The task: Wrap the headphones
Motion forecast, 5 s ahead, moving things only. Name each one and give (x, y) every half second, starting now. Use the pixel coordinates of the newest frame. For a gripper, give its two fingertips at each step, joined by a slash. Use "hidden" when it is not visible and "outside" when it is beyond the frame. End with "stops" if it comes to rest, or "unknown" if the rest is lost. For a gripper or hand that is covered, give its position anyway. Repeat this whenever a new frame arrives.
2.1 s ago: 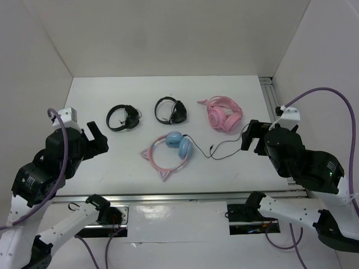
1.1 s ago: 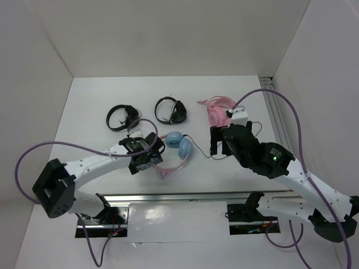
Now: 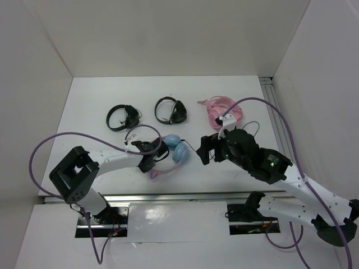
pink and blue cat-ear headphones: (164, 155) (151, 145) (133, 136) (130, 137) (132, 128) (134, 124) (133, 122) (134, 126) (151, 149) (174, 175) (171, 171)
robot's left gripper: (146, 166)/(146, 166) (127, 148)/(127, 148) (104, 138)/(104, 138) (103, 138)/(103, 138) (105, 129)/(105, 129) (106, 126)/(106, 126) (105, 123)/(105, 123) (101, 127)/(101, 127) (133, 143)/(133, 143) (156, 162)/(156, 162) (157, 158)/(157, 158)
robot's right gripper: (197, 151)/(216, 143) (186, 154)/(201, 141) (171, 158)/(183, 144) (171, 158)/(182, 142) (161, 175)/(169, 159) (161, 167)/(167, 155) (165, 159)/(166, 157) (169, 153)/(169, 153) (189, 140)/(189, 140) (200, 127)/(200, 127) (183, 138)/(183, 138)

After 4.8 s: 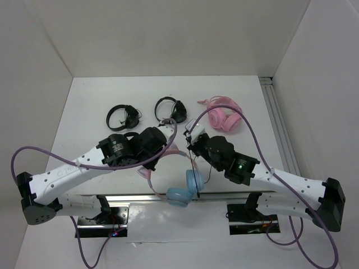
pink and blue cat-ear headphones: (173, 175) (168, 165) (167, 154) (165, 127) (146, 100) (143, 100) (150, 127) (163, 147) (175, 148) (172, 143) (162, 138)
robot's left gripper: (156, 161)/(156, 161) (151, 151)/(151, 151) (143, 140)/(143, 140) (142, 121)/(142, 121) (116, 100)/(116, 100) (113, 103)/(113, 103) (125, 119)/(125, 119) (144, 146)/(144, 146) (156, 143)/(156, 143) (150, 138)/(150, 138) (137, 128)/(137, 128)
robot's right gripper: (187, 134)/(187, 134) (181, 138)/(181, 138) (168, 136)/(168, 135) (158, 143)/(158, 142) (151, 154)/(151, 154) (142, 169)/(142, 169) (150, 157)/(150, 157) (184, 124)/(184, 124) (197, 109)/(197, 109) (184, 113)/(184, 113) (167, 117)/(167, 117)

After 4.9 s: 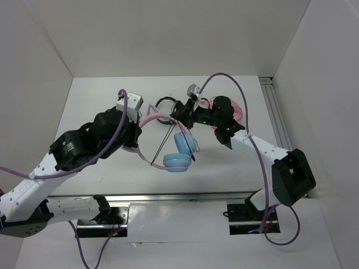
pink and blue cat-ear headphones: (164, 141) (153, 126) (152, 113) (150, 102) (143, 99) (144, 110) (155, 147) (164, 173) (163, 172) (159, 165) (155, 159)
robot's left gripper: (141, 130)/(141, 130) (128, 116)/(128, 116) (126, 104)/(126, 104) (119, 102)/(119, 102) (113, 101)/(113, 101) (121, 108)/(121, 108) (141, 135)/(141, 135) (150, 163)/(150, 163) (149, 158)/(149, 158) (142, 151)/(142, 151) (137, 142)/(137, 142)
robot's right gripper: (169, 116)/(169, 116) (150, 138)/(150, 138) (148, 143)/(148, 142) (149, 148)/(149, 147) (147, 158)/(147, 157) (145, 182)/(145, 181) (160, 166)/(160, 166) (179, 154)/(180, 153) (183, 143)/(183, 143) (180, 136)/(183, 134) (187, 139)/(201, 129)

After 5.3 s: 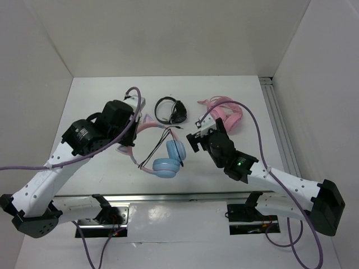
pink and blue cat-ear headphones: (154, 148) (156, 141) (161, 141) (169, 144) (171, 151) (175, 149) (192, 151) (211, 153) (223, 155) stops
robot's left gripper: (135, 136)/(135, 136) (135, 130)/(135, 130) (141, 138)/(141, 138) (148, 141)/(148, 141) (150, 150)/(150, 150) (155, 149)/(155, 149) (171, 151)/(171, 151) (200, 152)/(200, 152) (194, 153)/(208, 152) (175, 139)/(195, 137) (99, 133)/(122, 129)
robot's right gripper: (193, 135)/(211, 125) (200, 126)/(221, 120) (209, 119)/(232, 118) (212, 120)/(236, 120) (210, 122)/(233, 120) (208, 123)/(231, 121) (205, 124)/(228, 121) (217, 112)/(240, 114) (218, 115)/(241, 116) (223, 117)/(247, 117) (237, 131)/(262, 130)

